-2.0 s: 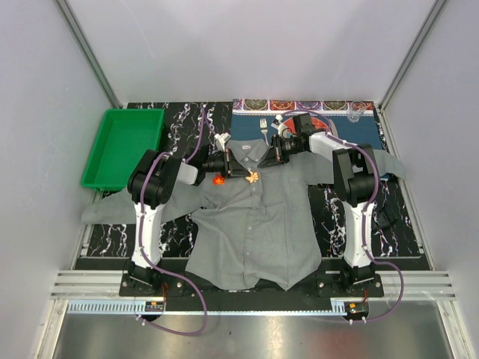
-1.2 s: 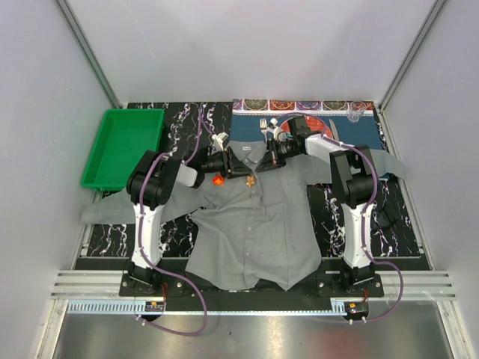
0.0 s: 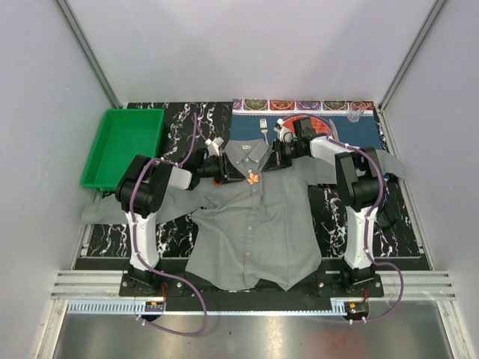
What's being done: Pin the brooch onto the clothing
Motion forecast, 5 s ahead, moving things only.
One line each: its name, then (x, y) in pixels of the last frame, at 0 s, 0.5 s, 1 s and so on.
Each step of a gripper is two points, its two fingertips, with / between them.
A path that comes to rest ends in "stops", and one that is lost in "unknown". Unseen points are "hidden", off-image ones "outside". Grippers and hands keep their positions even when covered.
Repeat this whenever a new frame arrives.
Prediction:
robot's right gripper: (263, 170)/(263, 170) (266, 171)/(266, 171) (267, 172)/(267, 172) (266, 172)/(266, 172) (262, 171)/(262, 171) (257, 170)/(258, 170) (253, 171)/(257, 170) (273, 157)/(276, 155) (273, 162)/(273, 161) (269, 175)/(269, 175) (268, 176)/(268, 176)

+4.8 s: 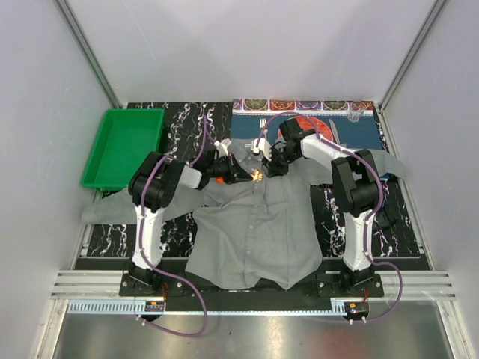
robot's right gripper: (268, 176)/(268, 176) (265, 174)/(265, 174) (262, 172)/(262, 172) (261, 172)/(261, 172) (260, 172)/(260, 172) (258, 172)/(258, 172) (259, 171)/(259, 171) (260, 171)/(260, 171) (262, 172)/(263, 164) (275, 166)/(275, 160) (264, 166)/(264, 163)

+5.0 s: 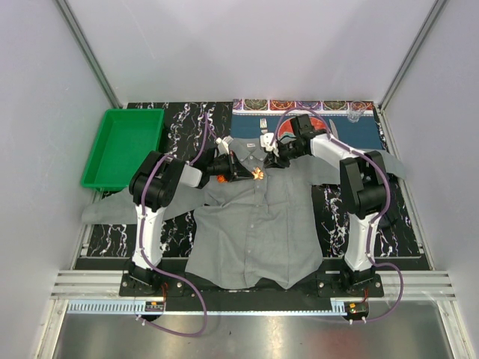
robot's right gripper: (264, 167)/(264, 164) (261, 171)/(261, 171) (263, 176)/(262, 173) (264, 175)/(264, 172) (268, 176)/(267, 168) (271, 171)/(271, 170) (267, 173)/(267, 173) (261, 171)/(261, 171) (260, 172)/(260, 172) stops

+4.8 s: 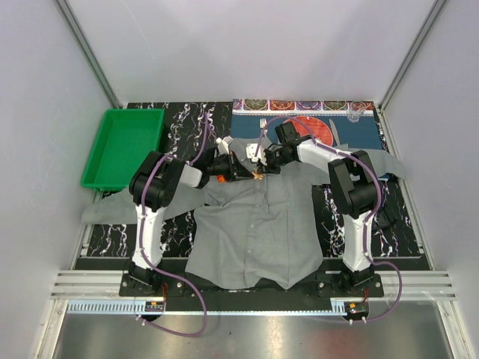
robot's left gripper: (254, 176)/(254, 176) (253, 176)/(253, 176) (253, 176)/(253, 176) (253, 176)/(253, 176) (252, 176)/(252, 176) (252, 176)/(252, 176) (252, 177)/(252, 177) (252, 176)/(252, 176) (252, 173)/(252, 173) (270, 165)/(272, 165) (246, 174)/(252, 172)
robot's right gripper: (257, 173)/(257, 173) (257, 173)/(257, 173) (256, 172)/(256, 172) (256, 172)/(256, 172) (256, 172)/(256, 172) (256, 172)/(256, 172) (256, 171)/(256, 171) (258, 172)/(259, 163) (272, 159)/(276, 149) (288, 161)/(293, 155) (287, 168)/(291, 165)

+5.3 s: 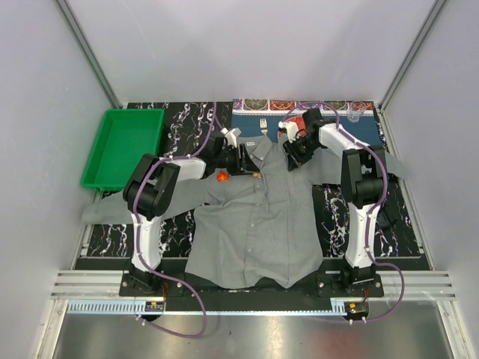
robot's left gripper: (253, 172)/(259, 171) (272, 171)/(278, 170) (244, 170)/(252, 169) (252, 176)/(260, 174) (272, 170)/(279, 170) (231, 172)/(238, 172) (202, 178)/(209, 176) (198, 177)/(205, 174) (194, 164)/(205, 167) (202, 168)/(208, 171) (202, 160)/(209, 161)

